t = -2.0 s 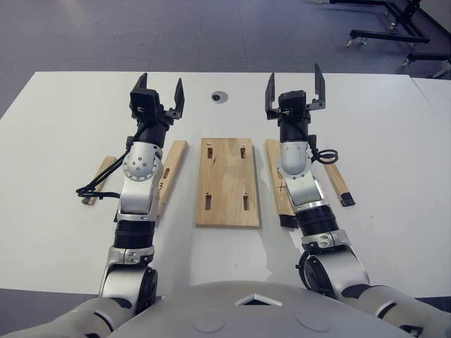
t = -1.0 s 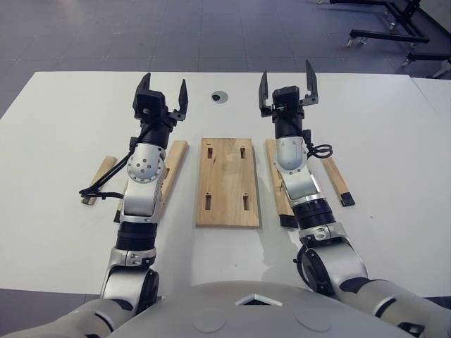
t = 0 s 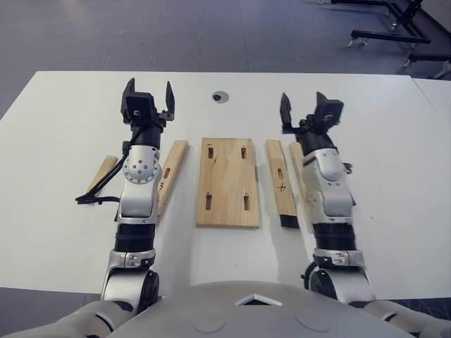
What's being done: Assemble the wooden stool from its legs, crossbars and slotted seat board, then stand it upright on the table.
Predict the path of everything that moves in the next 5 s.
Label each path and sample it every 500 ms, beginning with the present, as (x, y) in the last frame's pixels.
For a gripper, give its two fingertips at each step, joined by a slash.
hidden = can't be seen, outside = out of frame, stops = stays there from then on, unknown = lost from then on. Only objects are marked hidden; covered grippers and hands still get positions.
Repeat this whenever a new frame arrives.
short wooden crossbar: (337, 181) (337, 181) (337, 181) (338, 175) (298, 109) (234, 85) (210, 100) (210, 102) (213, 101) (188, 113) (147, 135)
left gripper: (133, 77)/(168, 81) (106, 98)/(143, 94) (132, 99)/(166, 99) (137, 98)/(171, 100) (159, 95)/(188, 97) (194, 93)/(217, 94) (205, 92)/(222, 91) (204, 88)/(215, 86) (205, 86)/(214, 84) (180, 100)/(190, 97) (138, 123)/(147, 121)
right gripper: (284, 92)/(318, 92) (322, 154)/(353, 153) (331, 187)/(354, 185) (332, 179)/(348, 177) (294, 121)/(307, 114) (235, 101)/(246, 91) (214, 116)/(224, 104) (213, 117)/(224, 105) (214, 116)/(226, 104) (226, 112)/(243, 99) (245, 106)/(270, 92)

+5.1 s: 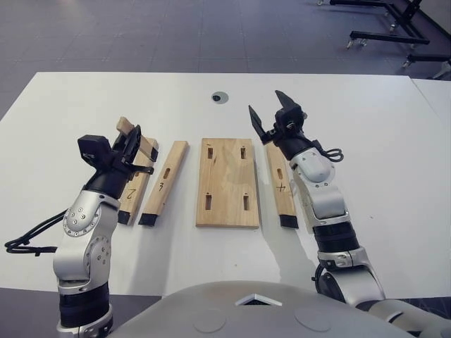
short wooden crossbar: (138, 139) (131, 146) (124, 153) (125, 156) (131, 155) stops
left gripper: (130, 127)/(139, 125) (123, 134)/(131, 132) (116, 141)/(124, 139) (118, 145)/(127, 142) (125, 148)/(135, 146) (121, 139)/(136, 139) (109, 73)/(126, 76) (121, 65)/(138, 68) (121, 86)/(135, 88) (113, 82)/(131, 84) (115, 147)/(136, 151)
right gripper: (249, 105)/(276, 90) (250, 106)/(277, 92) (251, 107)/(278, 94) (252, 108)/(279, 95) (253, 109)/(280, 96) (254, 111)/(280, 99) (252, 110)/(279, 98) (250, 107)/(277, 95) (253, 107)/(280, 95) (256, 107)/(283, 95) (258, 116)/(284, 105)

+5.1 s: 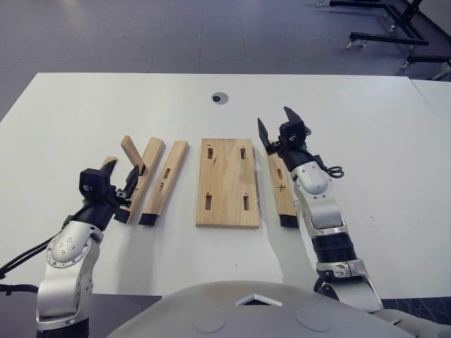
short wooden crossbar: (133, 156) (134, 156) (137, 156) (155, 124) (173, 93) (191, 81) (208, 82) (225, 82) (230, 76) (225, 105) (224, 114)
wooden leg marked 2: (140, 180) (140, 179) (143, 177) (183, 148) (222, 119) (247, 108) (262, 109) (278, 110) (276, 83) (267, 101) (264, 109)
left gripper: (116, 160)/(137, 165) (121, 187)/(147, 188) (129, 189)/(147, 190) (160, 168)/(177, 173) (191, 147)/(207, 157) (202, 138)/(217, 150) (202, 138)/(214, 150) (201, 139)/(210, 150) (187, 144)/(197, 152) (181, 144)/(191, 150) (177, 138)/(187, 143)
right gripper: (258, 118)/(284, 106) (257, 119)/(283, 107) (256, 118)/(282, 106) (261, 112)/(271, 102) (266, 105)/(260, 97) (274, 96)/(261, 90) (284, 87)/(272, 81) (295, 77)/(283, 73) (270, 70)/(274, 57) (256, 99)/(260, 81) (253, 110)/(256, 91)

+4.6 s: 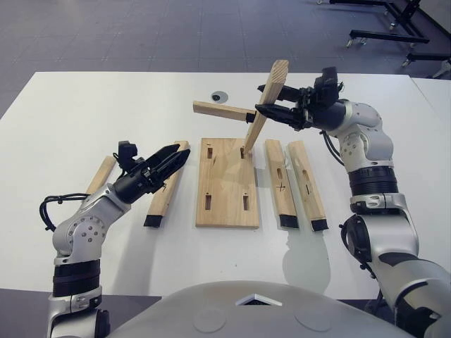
short wooden crossbar: (225, 112) (224, 114) (225, 117) (226, 121) stops
wooden leg marked 2: (266, 106) (263, 110) (263, 114) (264, 119) stops
wooden leg marked 1: (307, 185) (307, 185) (307, 185) (307, 185) (307, 185) (307, 185) (307, 185) (307, 185) (307, 185) (312, 180) (343, 59)
slotted wooden seat board: (228, 182) (227, 178) (225, 180) (223, 188) (221, 192) stops
left gripper: (180, 144)/(190, 149) (177, 137)/(187, 142) (175, 135)/(185, 139) (175, 136)/(185, 140) (174, 139)/(185, 143) (174, 143)/(185, 147) (169, 145)/(185, 149) (164, 148)/(185, 152) (167, 152)/(190, 155) (168, 147)/(190, 150) (127, 108)/(154, 108)
right gripper: (255, 106)/(258, 87) (253, 111)/(256, 92) (256, 111)/(259, 90) (263, 108)/(266, 85) (271, 102)/(276, 73) (287, 81)/(294, 47) (303, 91)/(319, 72) (303, 158)/(333, 158) (298, 197)/(328, 195) (305, 188)/(326, 186) (331, 68)/(356, 66)

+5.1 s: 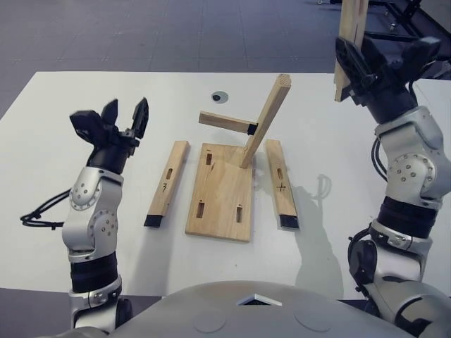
wooden leg marked 1: (351, 30) (254, 61) (196, 88) (199, 106) (198, 113) (184, 114) (166, 119) (163, 126) (174, 130) (175, 132) (176, 133)
left gripper: (116, 99)/(145, 97) (167, 98)/(193, 110) (201, 94)/(220, 115) (210, 87)/(216, 108) (208, 93)/(214, 108) (192, 93)/(199, 109) (174, 102)/(181, 121) (174, 116)/(180, 135) (184, 120)/(189, 140) (186, 122)/(189, 142) (187, 124)/(190, 144)
right gripper: (337, 38)/(364, 37) (266, 102)/(283, 85) (225, 145)/(235, 119) (228, 157)/(235, 131) (225, 162)/(233, 137) (238, 168)/(243, 142) (258, 160)/(259, 134) (269, 143)/(269, 119) (271, 135)/(270, 112) (268, 138)/(267, 115) (265, 141)/(265, 117)

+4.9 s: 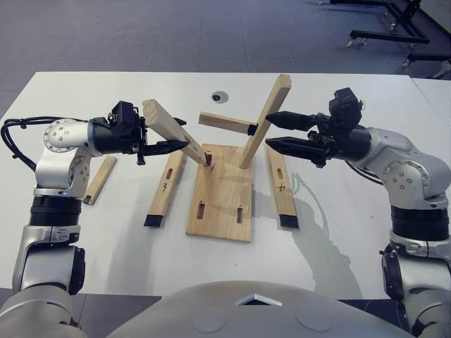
short wooden crossbar: (228, 124) (227, 125) (226, 126) (225, 128) (224, 133) (223, 138) (216, 128) (215, 125) (223, 135) (229, 145) (230, 146)
wooden leg marked 2: (265, 122) (264, 122) (264, 122) (263, 124) (263, 128) (262, 132) (252, 119) (249, 115) (259, 126) (269, 136) (271, 137)
wooden leg marked 1: (176, 133) (178, 134) (179, 136) (180, 138) (180, 142) (180, 145) (177, 137) (177, 135) (181, 141) (186, 146) (187, 144)
slotted wooden seat board: (222, 193) (222, 194) (223, 195) (223, 197) (224, 203) (224, 209) (225, 198) (228, 195) (231, 205) (234, 213) (236, 213)
left gripper: (187, 123)/(190, 144) (189, 125)/(191, 145) (191, 126)/(192, 147) (192, 129)/(193, 149) (192, 132)/(193, 152) (193, 136)/(194, 156) (188, 127)/(190, 145) (186, 123)/(190, 141) (192, 130)/(195, 148) (198, 135)/(199, 153) (199, 133)/(201, 151)
right gripper: (265, 141)/(265, 117) (264, 141)/(265, 117) (263, 140)/(264, 117) (263, 136)/(265, 112) (265, 125)/(267, 98) (266, 115)/(268, 85) (263, 131)/(264, 104) (260, 106)/(262, 79) (261, 99)/(264, 71) (263, 123)/(263, 96) (261, 131)/(260, 104)

